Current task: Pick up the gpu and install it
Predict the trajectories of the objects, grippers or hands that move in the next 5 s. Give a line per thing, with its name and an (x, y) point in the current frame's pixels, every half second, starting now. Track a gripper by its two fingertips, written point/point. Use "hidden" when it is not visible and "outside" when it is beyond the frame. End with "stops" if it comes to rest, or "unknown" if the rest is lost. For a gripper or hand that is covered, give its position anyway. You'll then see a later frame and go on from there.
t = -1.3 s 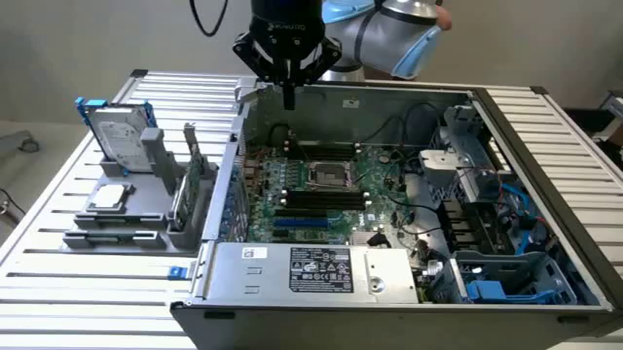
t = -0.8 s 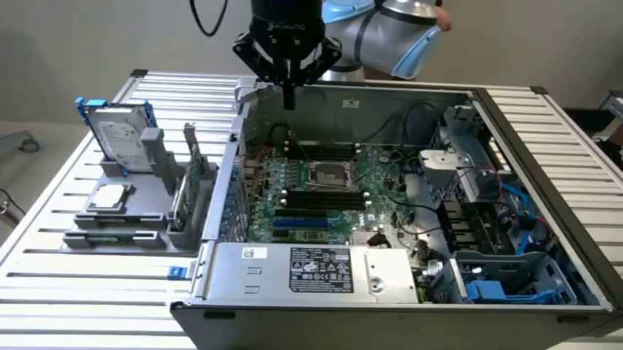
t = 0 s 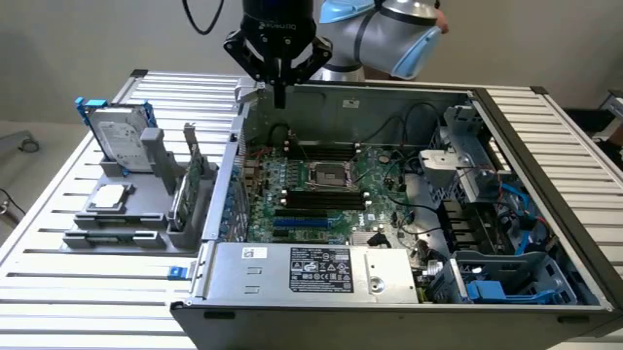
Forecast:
gripper: (279, 104)/(279, 104) (262, 103)/(262, 103) (246, 104)/(245, 104) (230, 107)/(229, 107) (214, 110)/(214, 110) (199, 114)/(198, 114) (188, 119)/(187, 119) (180, 123)/(179, 123) (172, 127)/(172, 126) stops

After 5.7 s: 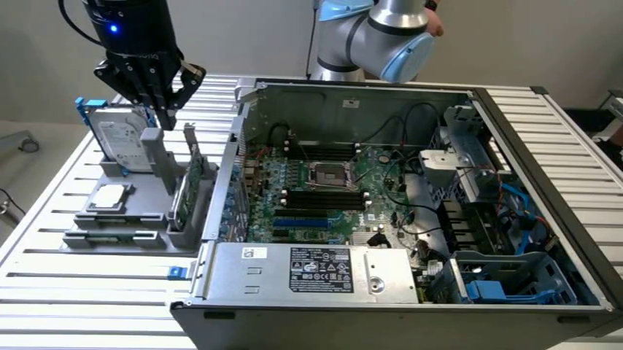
gripper: (170, 127)/(169, 127) (177, 127)/(162, 126) (179, 131)/(160, 130) (179, 136)/(160, 135) (179, 141)/(160, 140) (179, 145)/(161, 144) (180, 150)/(161, 149) (181, 155)/(163, 154) (182, 160)/(163, 159) (185, 165)/(162, 164) (186, 170)/(163, 170)

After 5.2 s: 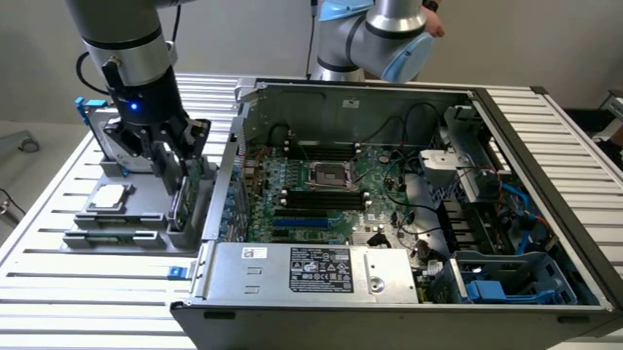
gripper: (187, 172)/(164, 172) (190, 177)/(167, 176) (191, 180)/(169, 180) (194, 183)/(172, 184) (193, 184)/(171, 184) (193, 186)/(172, 186) (194, 186)/(172, 187) (194, 186)/(173, 186) (194, 185)/(173, 186) (192, 186)/(173, 186) (189, 186)/(177, 186)

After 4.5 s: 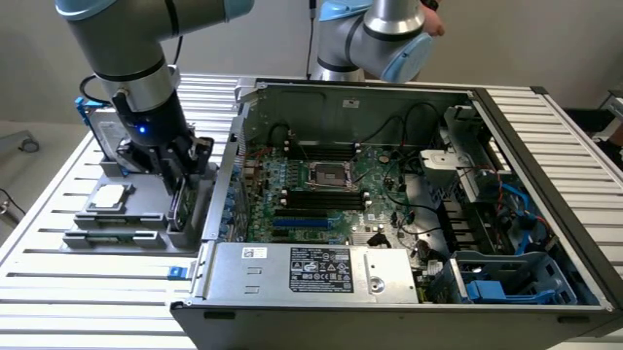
green graphics card: (186, 189) (186, 189) (185, 189) (185, 189) (185, 188) (184, 186) (183, 183) (182, 181) (180, 177) (177, 169) (175, 160)
gripper: (192, 186)/(173, 186) (189, 186)/(177, 186) (189, 186)/(177, 186) (188, 186)/(178, 186) (188, 186)/(178, 186) (188, 185)/(178, 185) (187, 182)/(177, 182) (186, 176)/(176, 177) (184, 170)/(174, 170) (182, 162)/(171, 162) (179, 151)/(167, 151)

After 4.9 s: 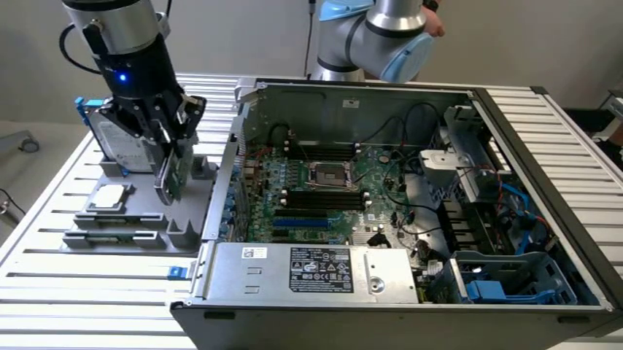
green graphics card: (175, 161) (173, 152) (174, 143) (179, 134) (185, 125) (190, 116) (199, 111) (212, 110) (225, 110) (240, 111) (258, 113)
gripper: (179, 153)/(168, 153) (176, 142)/(165, 142) (175, 130)/(163, 130) (177, 118)/(165, 118) (183, 106)/(171, 107) (192, 97)/(179, 97) (203, 93)/(190, 93) (217, 91)/(203, 91) (232, 91)/(218, 91) (249, 92)/(236, 92) (267, 93)/(253, 92)

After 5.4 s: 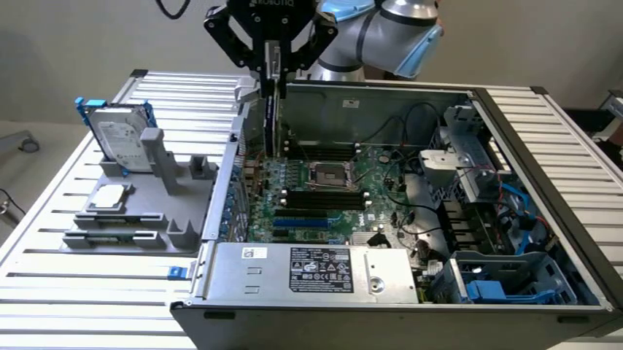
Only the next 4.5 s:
green graphics card: (273, 115) (291, 117) (310, 121) (327, 125) (335, 127) stops
gripper: (281, 93)/(267, 93) (298, 96)/(285, 95) (315, 101)/(302, 100) (332, 106)/(319, 105) (341, 108)/(328, 107) stops

